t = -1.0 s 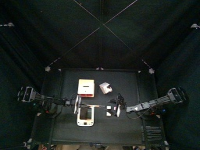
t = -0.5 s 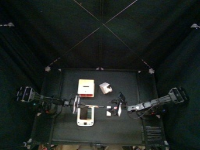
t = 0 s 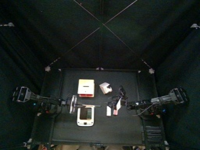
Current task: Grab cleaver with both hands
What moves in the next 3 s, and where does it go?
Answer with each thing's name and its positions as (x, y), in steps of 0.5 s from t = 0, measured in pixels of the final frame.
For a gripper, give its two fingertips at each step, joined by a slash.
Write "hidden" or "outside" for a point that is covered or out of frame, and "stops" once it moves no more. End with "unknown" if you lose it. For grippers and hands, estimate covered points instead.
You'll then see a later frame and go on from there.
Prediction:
robot's right gripper: (106, 102)/(109, 98) (108, 99)/(113, 95) (106, 103)/(109, 97) (103, 106)/(104, 99) (100, 109)/(100, 101) (98, 109)/(98, 101) (98, 108)/(98, 102)

